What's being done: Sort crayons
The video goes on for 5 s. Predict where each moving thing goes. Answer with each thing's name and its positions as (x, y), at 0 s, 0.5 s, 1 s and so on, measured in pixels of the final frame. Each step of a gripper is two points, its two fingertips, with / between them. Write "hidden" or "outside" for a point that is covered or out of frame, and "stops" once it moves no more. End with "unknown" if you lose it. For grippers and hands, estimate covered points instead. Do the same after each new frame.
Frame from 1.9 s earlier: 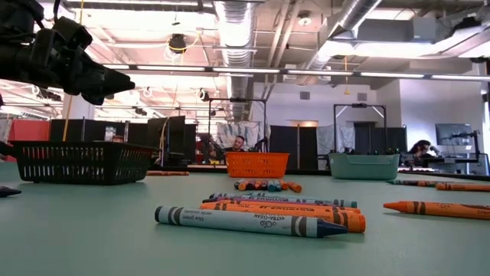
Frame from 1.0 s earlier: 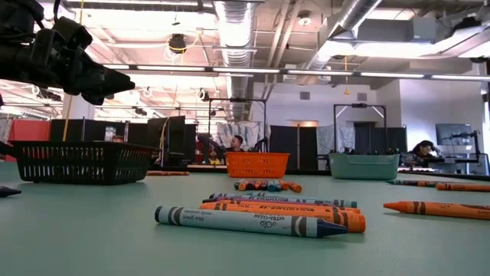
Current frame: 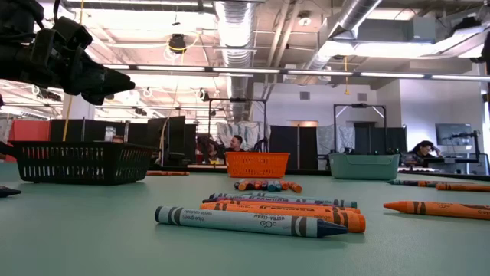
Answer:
robot's right gripper: outside outside (479, 170)/(474, 167) (446, 164)/(445, 160) (473, 174)/(471, 171) (477, 190)/(473, 187) (477, 167)/(473, 164) outside outside/(486, 189) (465, 175)/(459, 172) (451, 173)/(442, 171)

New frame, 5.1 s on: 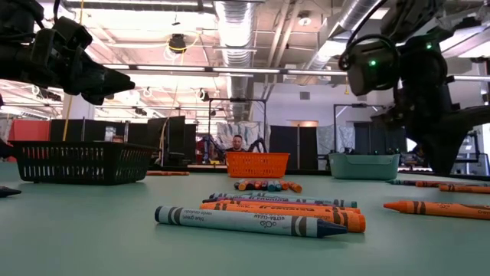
blue-green crayon: (463, 185) (462, 184) (454, 179) (415, 154) (376, 130) (353, 115) hidden hidden hidden hidden hidden
robot's left gripper: (133, 87)/(129, 82) (133, 87)/(129, 82) (133, 87)/(129, 82) (133, 87)/(129, 82) (133, 87)/(129, 82) (133, 87)/(129, 82) (133, 87)/(129, 82) (133, 87)/(129, 82) (133, 87)/(129, 82) (133, 87)/(129, 82) (135, 82)/(134, 72)
robot's right gripper: (450, 173)/(442, 171) (455, 176)/(447, 175) (461, 188)/(452, 185) (452, 191)/(449, 190) (376, 135)/(376, 135) (340, 125)/(340, 125) (351, 150)/(350, 148) (339, 128)/(339, 125) (283, 70)/(282, 70) (297, 65)/(291, 64) (288, 71)/(285, 70)

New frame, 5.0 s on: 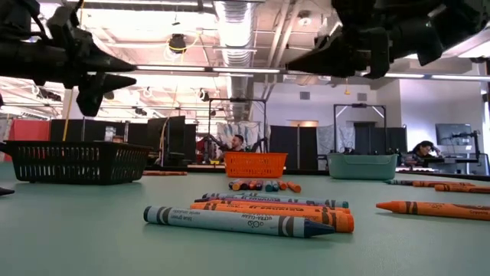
purple crayon: hidden hidden hidden hidden hidden hidden (2, 188) (24, 136) hidden hidden hidden
robot's left gripper: (135, 82)/(134, 72) (132, 73)/(131, 62) (105, 69)/(98, 54) outside outside outside outside (21, 137)/(19, 137) (77, 123)/(75, 123) (85, 127)/(81, 128) (89, 122)/(83, 122)
robot's right gripper: (288, 71)/(285, 70) (290, 76)/(288, 76) (292, 76)/(289, 77) (297, 72)/(293, 73) (301, 75)/(297, 76) stops

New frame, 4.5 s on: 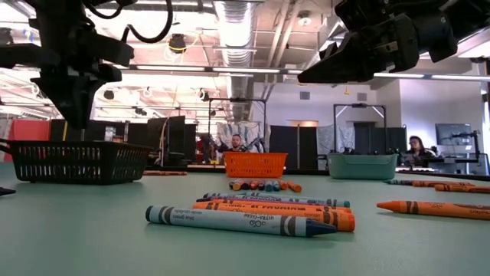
orange crayon: (172, 173) (172, 173) (172, 173) (172, 173) (172, 173) (172, 173) (173, 173) (173, 173) (174, 171) (178, 157) (211, 142)
robot's left gripper: (85, 127)/(81, 128) (89, 122)/(83, 122) (175, 61)/(173, 58) (197, 92)/(195, 92) (185, 137)/(186, 137) (185, 163)/(186, 164) (185, 170)/(186, 171) (174, 174)/(175, 175) (169, 182)/(169, 183) (189, 155)/(189, 155) (237, 124)/(237, 124)
robot's right gripper: (302, 78)/(298, 79) (302, 78)/(298, 79) (302, 79)/(299, 80) (304, 83)/(300, 84) (304, 83)/(300, 84) (304, 86)/(300, 87) stops

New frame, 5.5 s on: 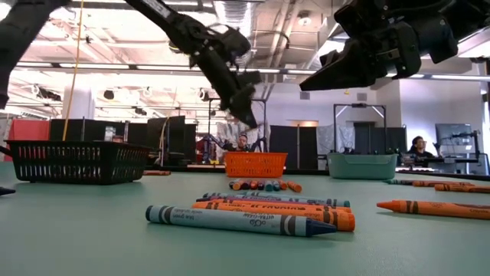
blue-green crayon: (297, 201) (297, 201) (297, 201) (297, 201) (297, 201) (297, 201) (297, 201) (297, 201) (299, 201) (300, 201) (304, 188)
robot's left gripper: (255, 129)/(255, 129) (250, 147)/(251, 148) (213, 103)/(215, 102) (179, 61)/(178, 56) (152, 48)/(144, 41) (129, 60)/(120, 53) (124, 84)/(114, 79) (109, 123)/(98, 123) (106, 129)/(95, 130) stops
robot's right gripper: (305, 87)/(301, 88) (306, 91)/(302, 92) (306, 91)/(303, 93) (318, 44)/(312, 50) (316, 40)/(311, 50) (314, 136)/(311, 140) (315, 156)/(313, 160) (281, 169)/(282, 174) (274, 189)/(274, 189) (271, 208)/(272, 207) (279, 211)/(279, 210)

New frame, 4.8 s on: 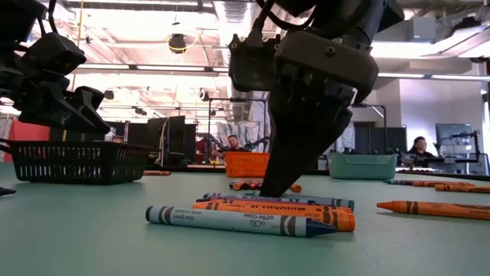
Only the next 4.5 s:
blue-green crayon: (301, 201) (310, 169) (319, 137) (328, 106) (338, 131) (346, 151) hidden hidden hidden hidden
robot's left gripper: (106, 130)/(94, 131) (106, 130)/(94, 131) (115, 111)/(108, 103) (128, 97)/(126, 87) (129, 101)/(128, 92) (128, 103)/(127, 95) (128, 103)/(127, 95) (117, 99)/(111, 87) (83, 51)/(62, 30) outside
robot's right gripper: (278, 211)/(278, 209) (278, 201)/(278, 201) (284, 72)/(284, 72) (319, 107)/(319, 107) (342, 145)/(342, 145) (345, 146)/(344, 145) (349, 135)/(348, 133) (346, 112)/(346, 113) (338, 60)/(334, 63) (337, 49)/(333, 52)

